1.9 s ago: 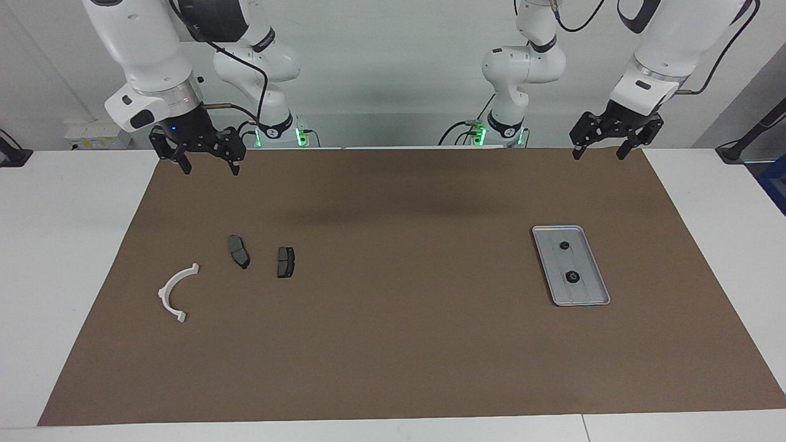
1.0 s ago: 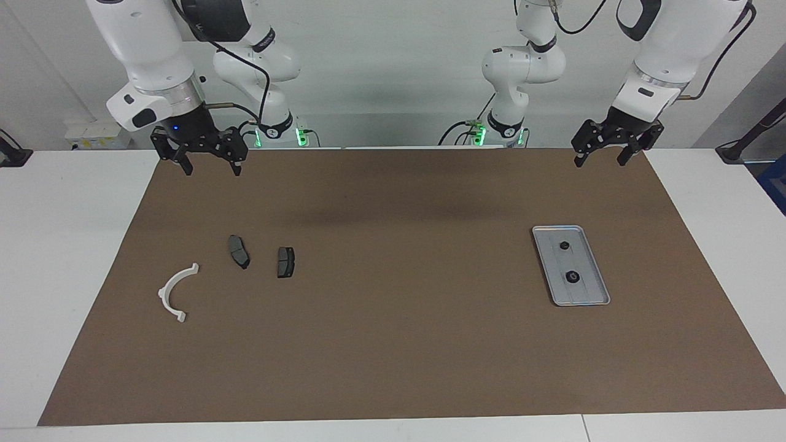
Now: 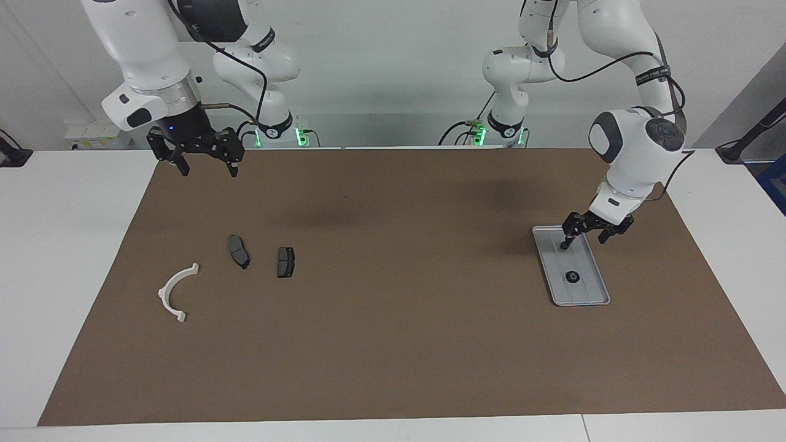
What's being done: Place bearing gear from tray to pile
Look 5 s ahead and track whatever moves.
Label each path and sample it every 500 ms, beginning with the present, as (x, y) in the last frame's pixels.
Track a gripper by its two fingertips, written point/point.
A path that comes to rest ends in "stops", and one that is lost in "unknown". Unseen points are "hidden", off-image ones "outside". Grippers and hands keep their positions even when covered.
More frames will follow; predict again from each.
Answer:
small black bearing gear: (564, 246) (564, 246) (564, 246) (564, 246) (564, 246) (564, 246) (564, 246) (530, 236) (452, 244) (422, 263) (423, 264)
robot's left gripper: (571, 243)/(601, 241) (560, 240)/(590, 239) (554, 238)/(582, 237) (552, 239)/(580, 238) (552, 241)/(580, 241) (551, 244)/(579, 244) (558, 248)/(569, 248) (565, 231)/(574, 231) (431, 244)/(439, 241) (421, 267)/(429, 264) (420, 268)/(429, 264)
robot's right gripper: (189, 173)/(233, 174) (187, 173)/(232, 174) (187, 173)/(232, 174) (182, 176)/(227, 177) (181, 178)/(225, 179) (182, 178)/(227, 179) (187, 178)/(232, 179) (189, 177)/(234, 177) (241, 205)/(280, 205) (260, 227)/(297, 228) (262, 227)/(299, 228)

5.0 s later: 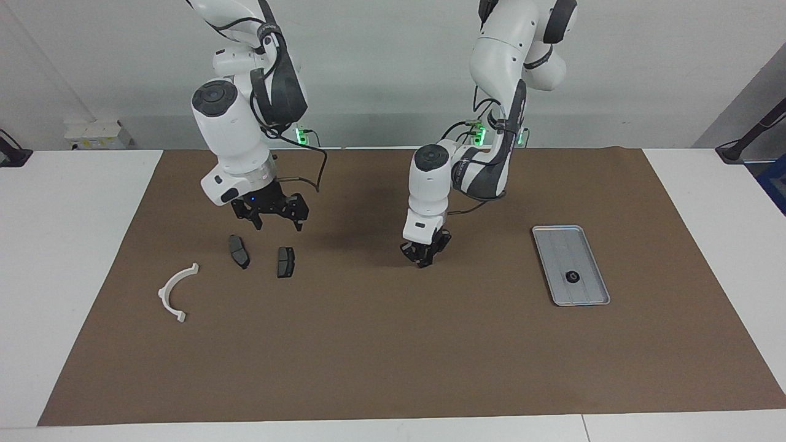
small black bearing gear: (422, 264) (424, 264) (424, 264) (424, 264) (424, 264) (424, 264) (424, 264) (425, 264) (423, 265) (379, 258) (271, 259)
larger black bearing gear: (572, 276) (572, 276) (572, 276) (572, 276) (572, 276) (572, 276) (572, 276) (575, 276) (578, 259) (556, 251) (465, 245)
robot's left gripper: (420, 268)/(428, 265) (427, 265)/(458, 254) (565, 236)/(603, 233) (588, 274)/(624, 273) (571, 282)/(604, 280) (565, 277)/(596, 276) (565, 277)/(588, 276) (571, 279)/(583, 279) (587, 256)/(600, 256) (555, 253)/(568, 251) (459, 246)/(472, 242)
robot's right gripper: (262, 227)/(299, 228) (274, 232)/(310, 234) (331, 239)/(364, 245) (380, 248)/(411, 261) (399, 261)/(430, 276) (408, 258)/(438, 272) (411, 255)/(440, 267) (420, 261)/(432, 267) (422, 263)/(429, 266) (385, 260)/(394, 263) (266, 258)/(277, 258)

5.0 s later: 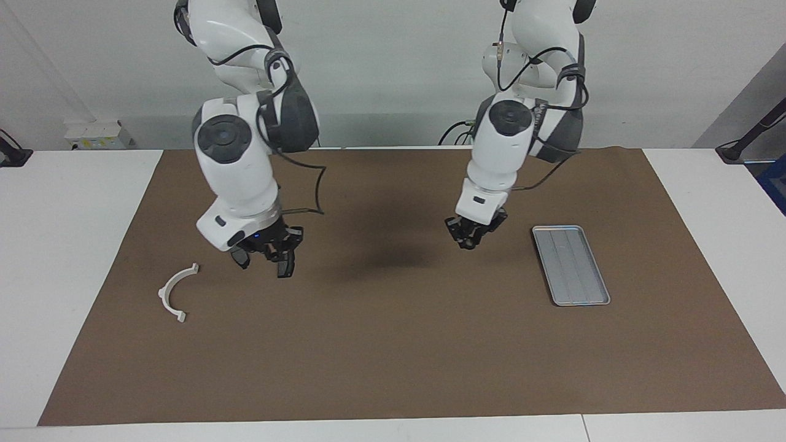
small black bearing gear: (273, 258) (234, 300) (236, 320) stops
larger black bearing gear: (467, 244) (428, 251) (421, 259) (420, 261) (421, 262) (421, 262) (421, 262) (421, 262) (421, 262) (421, 262) (415, 265)
robot's left gripper: (463, 247)/(476, 243) (422, 254)/(433, 250) (416, 265)/(427, 261) (416, 266)/(426, 262) (409, 267)/(436, 257) (496, 228)/(533, 217) (622, 182)/(664, 176) (604, 176)/(646, 172) (594, 172)/(636, 169) (592, 168)/(633, 164) (591, 166)/(633, 165)
robot's right gripper: (271, 257)/(282, 256) (228, 302)/(238, 300) (234, 323)/(243, 321) (233, 324)/(244, 321) (214, 306)/(253, 297) (300, 248)/(337, 254) (374, 228)/(407, 240) (402, 249)/(432, 261) (409, 251)/(439, 262) (406, 257)/(433, 268) (418, 264)/(430, 268)

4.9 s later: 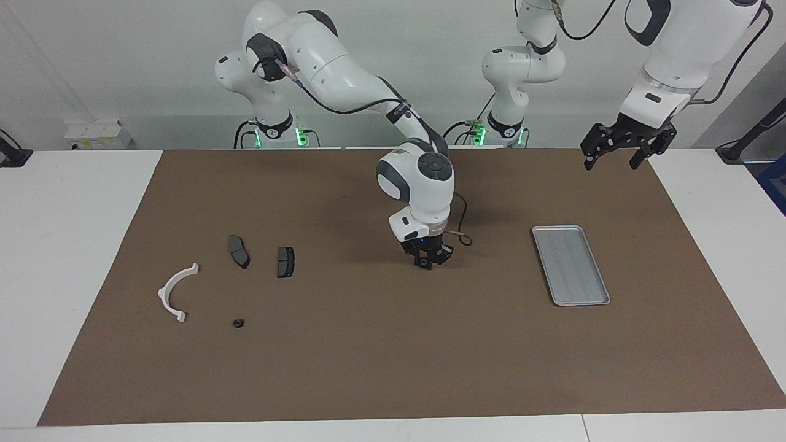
larger black bearing gear: (424, 263) (371, 277) (298, 304) (278, 315) stops
robot's right gripper: (418, 264)/(430, 268) (379, 274)/(391, 278) (270, 310)/(285, 309) (273, 319)/(286, 318) (262, 319)/(294, 315) (245, 317)/(283, 314) (223, 287)/(264, 286) (206, 197)/(251, 197) (196, 141)/(241, 141) (197, 155)/(240, 156) (191, 157)/(234, 158)

